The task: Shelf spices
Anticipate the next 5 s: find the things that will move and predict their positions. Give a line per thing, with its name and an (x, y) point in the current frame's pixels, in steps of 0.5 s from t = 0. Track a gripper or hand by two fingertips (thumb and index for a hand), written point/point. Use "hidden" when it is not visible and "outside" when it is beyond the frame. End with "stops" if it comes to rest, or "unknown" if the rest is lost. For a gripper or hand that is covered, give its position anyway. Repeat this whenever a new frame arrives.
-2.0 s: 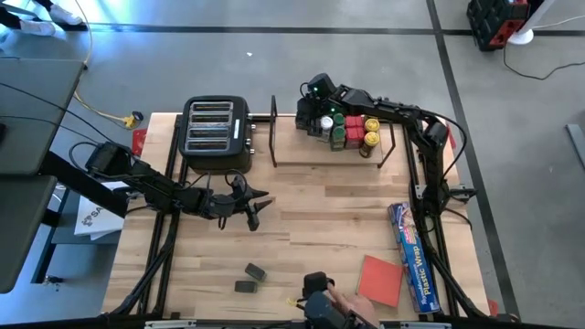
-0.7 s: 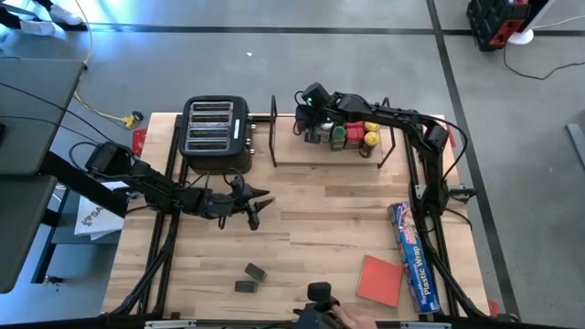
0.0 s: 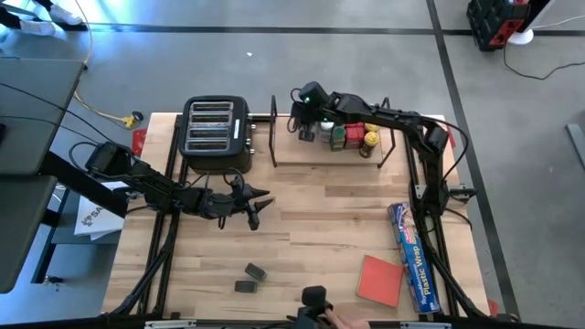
black spice tin: (255, 272) (255, 272) (255, 272) (255, 272) (255, 272) (270, 255) (289, 233) (301, 219) hidden hidden hidden
human hand: (323, 317)/(326, 309) outside outside outside outside outside outside outside outside (271, 323)/(277, 316) outside
robot's left gripper: (270, 192)/(273, 199) (266, 188)/(269, 195) (251, 235)/(249, 243) (237, 269)/(236, 277) (247, 257)/(245, 276) (257, 259)/(254, 277) (275, 255)/(273, 263) (305, 172)/(305, 179) (305, 133)/(306, 139) (305, 127)/(307, 135) (308, 121)/(310, 131)
robot's right gripper: (298, 117)/(298, 117) (301, 129)/(301, 129) (305, 190)/(305, 190) (314, 221)/(314, 221) (318, 222)/(318, 222) (318, 223)/(318, 223) (326, 222)/(326, 222) (335, 226)/(335, 226) stops

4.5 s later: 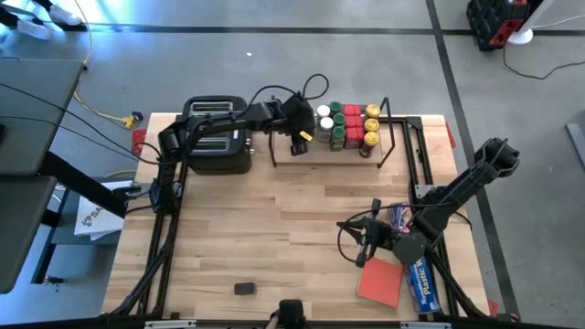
robot's left gripper: (305, 127)/(307, 135) (308, 121)/(310, 131) (307, 119)/(309, 130) (304, 127)/(305, 139) (271, 212)/(272, 226) (250, 279)/(249, 293) (247, 283)/(246, 299) (251, 279)/(251, 294) (268, 254)/(267, 262) (311, 149)/(311, 156) (310, 135)/(311, 144)
robot's right gripper: (337, 224)/(337, 224) (336, 227)/(336, 227) (336, 227)/(336, 227) (336, 227)/(336, 227) (356, 232)/(356, 232) (355, 229)/(355, 229) (349, 228)/(349, 228) (349, 230)/(349, 230) (356, 230)/(356, 230) (364, 226)/(364, 226) (364, 227)/(364, 227)

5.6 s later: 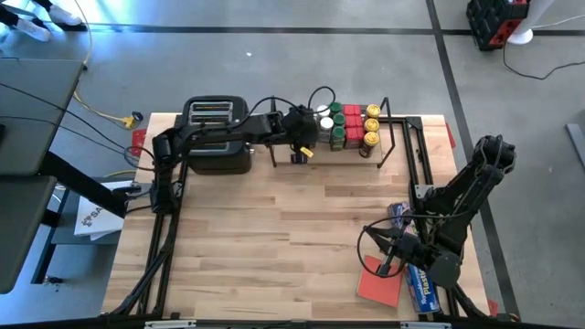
robot's left gripper: (310, 129)/(310, 140) (308, 151)/(308, 153) (306, 138)/(306, 139) (305, 150)/(305, 151) (252, 151)/(252, 151) (216, 162)/(216, 162) (227, 174)/(227, 174) (230, 179)/(230, 179) stops
robot's right gripper: (364, 227)/(364, 227) (364, 228)/(364, 228) (364, 228)/(364, 228) (359, 220)/(359, 220) (375, 176)/(375, 176) (369, 192)/(369, 192) (367, 194)/(367, 194) (364, 194)/(364, 194) (363, 195)/(363, 195) (370, 194)/(370, 194) (370, 199)/(370, 199)

